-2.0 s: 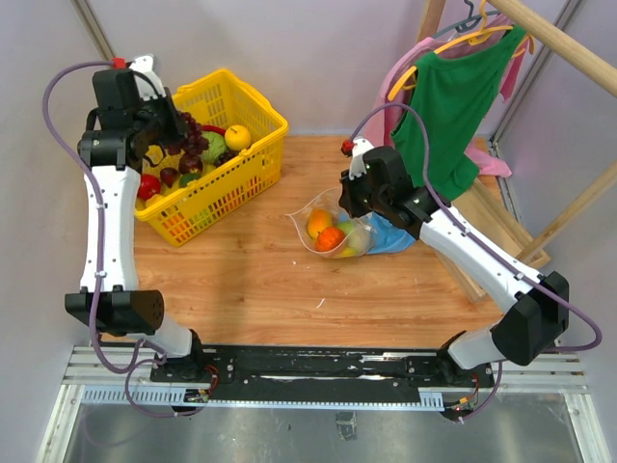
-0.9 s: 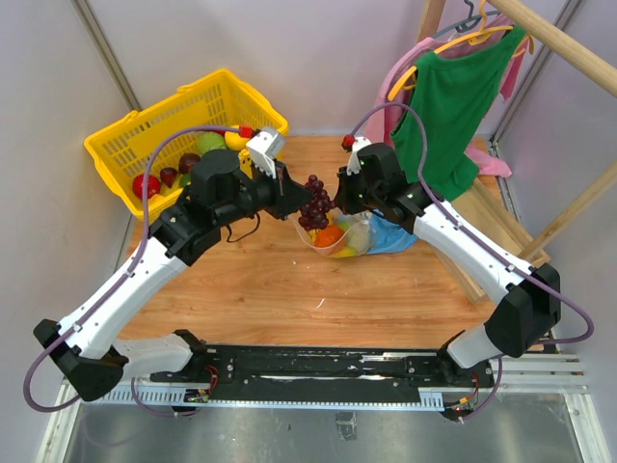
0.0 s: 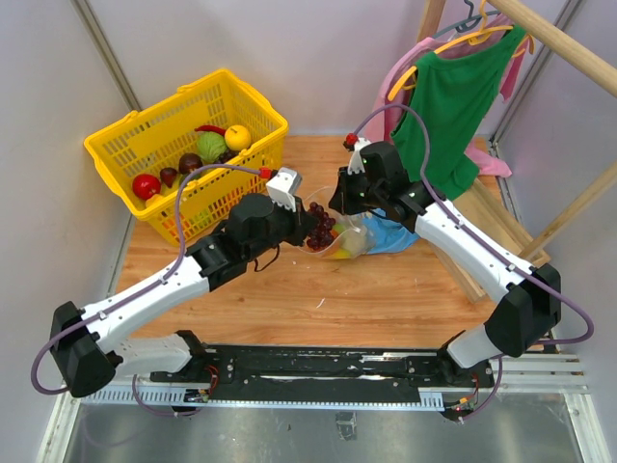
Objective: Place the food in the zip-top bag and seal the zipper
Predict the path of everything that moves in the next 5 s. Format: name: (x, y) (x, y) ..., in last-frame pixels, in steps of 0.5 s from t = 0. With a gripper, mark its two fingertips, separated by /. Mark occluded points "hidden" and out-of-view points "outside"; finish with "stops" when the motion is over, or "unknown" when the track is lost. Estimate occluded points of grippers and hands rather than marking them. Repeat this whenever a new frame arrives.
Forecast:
bunch of red grapes: (319, 227) (317, 223) (315, 220) (314, 216) (313, 212) (317, 205) (333, 202) (333, 208) (338, 212) stops
round orange fruit: (328, 240) (324, 240) (324, 241) (323, 241) (323, 241) (327, 236) (338, 232) (335, 235) (338, 239) stops
yellow banana: (334, 251) (331, 252) (328, 253) (325, 254) (322, 254) (312, 249) (314, 240) (316, 246) (331, 253) stops
light green fruit: (351, 238) (350, 240) (350, 243) (349, 246) (348, 248) (341, 251) (345, 243) (347, 246) (359, 248) stops
robot's left gripper: (316, 218)/(316, 218) (312, 207)/(312, 207) (300, 217)/(316, 222) (297, 200)/(325, 208) (273, 217)/(299, 220) (297, 219)/(297, 219) (302, 204)/(302, 204) (303, 207)/(304, 207) (263, 177)/(284, 177) (181, 161)/(213, 153) (193, 186)/(222, 178)
robot's right gripper: (330, 204)/(330, 204) (324, 207)/(325, 207) (328, 205)/(328, 205) (333, 201)/(334, 201) (333, 201)/(334, 201) (337, 201)/(338, 200) (360, 192)/(360, 192) (348, 195)/(349, 195) stops

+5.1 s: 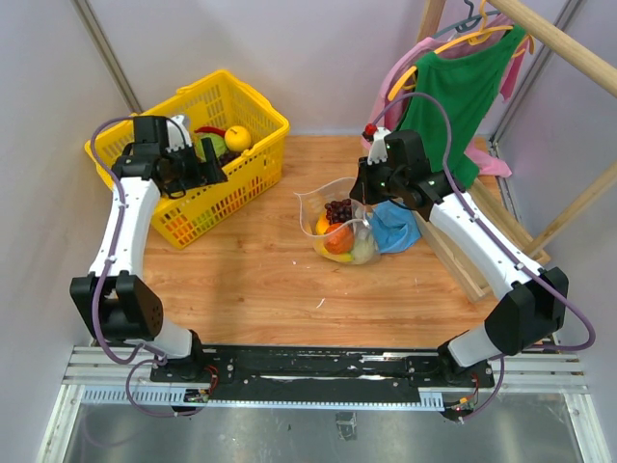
dark green avocado: hidden (201, 191) (202, 192) (201, 192) (199, 192) (199, 191) (198, 182) (201, 157) (253, 155) (286, 175) (312, 203)
robot's left gripper: (198, 186)/(227, 178) (207, 169)/(238, 164) (179, 174)/(209, 164) (184, 192)/(211, 181) (193, 204)/(217, 193) (193, 202)/(216, 193) (185, 190)/(209, 181) (182, 162)/(209, 155) (230, 148)/(259, 150) (305, 177)/(331, 192) (317, 206)/(341, 220)

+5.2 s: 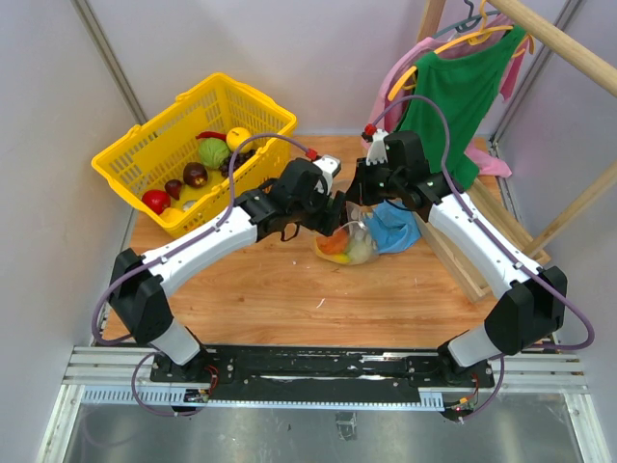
dark green avocado: (325, 216) (323, 215) (319, 215) (316, 215) (314, 214) (320, 218) (310, 221) (310, 212) (316, 217) (322, 226) (322, 225)
yellow banana: (332, 256) (332, 256) (332, 256) (332, 256) (318, 254) (331, 255) (321, 260) (323, 250) (335, 251) (348, 255) (348, 255)
yellow-orange mango: hidden hidden (321, 228) (319, 228) (314, 233) (322, 234) (314, 237) (315, 231) (322, 233) (330, 237) (330, 237)
light green fruit: (358, 249) (358, 249) (358, 249) (358, 249) (350, 251) (360, 248) (351, 254) (351, 245) (358, 242) (366, 240) (366, 240)
robot's left gripper: (313, 211)/(338, 223) (301, 209)/(331, 219) (289, 205)/(322, 212) (288, 217)/(301, 219) (307, 208)/(307, 208) (309, 223)/(309, 223) (302, 225)/(302, 225) (297, 217)/(297, 217) (285, 210)/(294, 211) (222, 175)/(250, 170) (173, 172)/(202, 161)

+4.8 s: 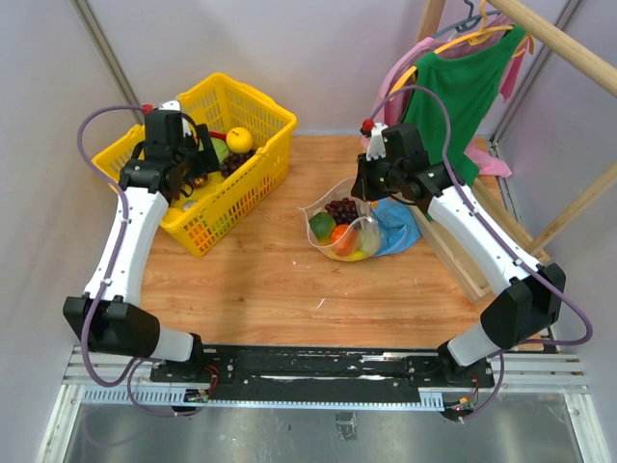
large dark purple fruit: (195, 175) (195, 175) (195, 175) (196, 175) (194, 168) (207, 154) (239, 144) (298, 177) (329, 197) (334, 215) (337, 218)
robot's left gripper: (183, 169)/(214, 160) (175, 184)/(202, 174) (181, 177)/(207, 168) (186, 179)/(207, 171) (182, 173)/(205, 166) (190, 155)/(215, 149) (222, 148)/(249, 148) (283, 179)/(307, 187) (320, 201)/(340, 215) (319, 214)/(337, 233) (328, 209)/(344, 232)

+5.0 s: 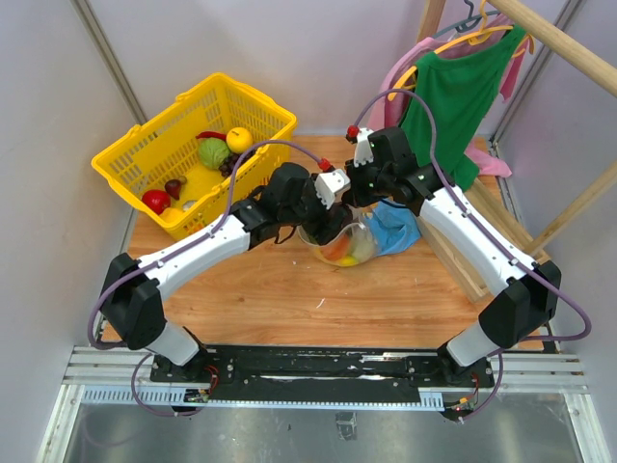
bunch of red grapes: hidden hidden (334, 214) (333, 214) (327, 213) (316, 214) (310, 212) (309, 212) (310, 212) (320, 220) (323, 223)
clear zip-top bag: (338, 229) (337, 228) (336, 228) (335, 227) (325, 224) (317, 224) (312, 225) (310, 225) (310, 224) (326, 231) (330, 235)
dark green avocado: hidden hidden (312, 230) (311, 228) (303, 221) (293, 225) (289, 228) (287, 228) (286, 228) (304, 237) (308, 241)
large dark purple fruit: (337, 217) (327, 225) (317, 233) (318, 232) (322, 226) (323, 218) (318, 211) (320, 209) (323, 208) (327, 214) (328, 217)
round orange fruit: (335, 245) (335, 245) (335, 246) (334, 246) (323, 244) (318, 242) (315, 241) (314, 240) (314, 239) (331, 246) (335, 248)
yellow banana: (340, 259) (340, 259) (340, 259) (336, 259) (314, 257) (308, 260) (308, 261) (306, 261) (305, 260) (330, 267) (336, 270)
yellow-orange mango: hidden hidden hidden hidden (301, 239) (295, 240) (291, 243) (290, 244) (290, 243) (313, 253) (318, 256)
light green fruit: (361, 246) (360, 246) (360, 246) (357, 247) (342, 250) (334, 249) (331, 248) (330, 248) (330, 248) (353, 251) (359, 252)
robot's left gripper: (328, 209)/(344, 232) (318, 205)/(338, 232) (279, 201)/(308, 219) (282, 218)/(301, 224) (303, 205)/(303, 205) (301, 202)/(301, 202) (298, 205)/(298, 205) (292, 204)/(292, 204) (289, 199)/(289, 199) (269, 205)/(274, 206) (278, 195)/(302, 206)
robot's right gripper: (342, 199)/(343, 199) (342, 199)/(343, 199) (342, 199)/(343, 199) (342, 199)/(343, 199) (346, 197)/(347, 197) (341, 198)/(356, 190) (343, 200)/(363, 189) (351, 220)/(367, 207) (346, 212)/(347, 210) (350, 211)/(351, 209) (351, 215)/(352, 213)

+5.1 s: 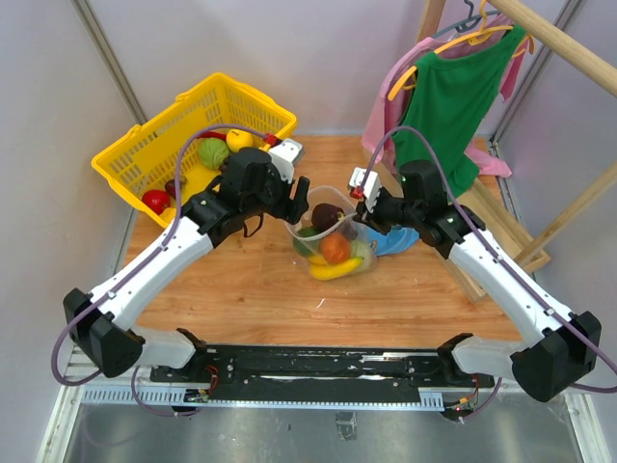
bunch of red grapes: (323, 223) (318, 224) (302, 227) (294, 227) (291, 227) (290, 227) hidden hidden hidden hidden (313, 233)
clear zip-top bag: (331, 235) (326, 235) (312, 236) (299, 239) (292, 241) (291, 241) (298, 243) (311, 245) (320, 247) stops
dark green avocado: (308, 241) (304, 241) (290, 246) (278, 247) (272, 246) (271, 245) (278, 248) (291, 255) (299, 259) stops
large dark purple fruit: (328, 218) (326, 219) (311, 222) (304, 226) (302, 228) (302, 230) (305, 231) (312, 231) (316, 231) (319, 231) (322, 231)
round orange fruit: (335, 248) (332, 249) (318, 251) (305, 255) (298, 258) (297, 260) (304, 260) (318, 260) (327, 261) stops
yellow banana: (335, 270) (330, 270) (311, 270) (293, 272) (283, 273) (281, 272) (294, 275) (318, 279) (331, 282) stops
yellow-orange mango: (318, 257) (314, 257) (299, 261) (281, 258) (270, 255) (268, 255) (280, 259) (300, 267) (312, 271) stops
light green fruit: (359, 253) (353, 252) (334, 249) (320, 250) (312, 253) (312, 255) (322, 257) (339, 257) (350, 258) (350, 262) (351, 265)
robot's left gripper: (284, 192)/(307, 205) (307, 208)/(308, 208) (291, 213)/(291, 213) (285, 213)/(285, 213) (287, 208)/(287, 208) (285, 208)/(285, 208) (284, 206)/(284, 206) (276, 219)/(276, 219) (271, 204)/(289, 221) (297, 187)/(313, 213) (319, 198)/(323, 206)
robot's right gripper: (353, 217)/(354, 214) (356, 222)/(357, 219) (352, 223)/(353, 219) (346, 237)/(350, 222) (342, 249)/(348, 225) (333, 248)/(337, 228) (333, 246)/(335, 237) (337, 234)/(338, 231) (342, 232)/(342, 229) stops

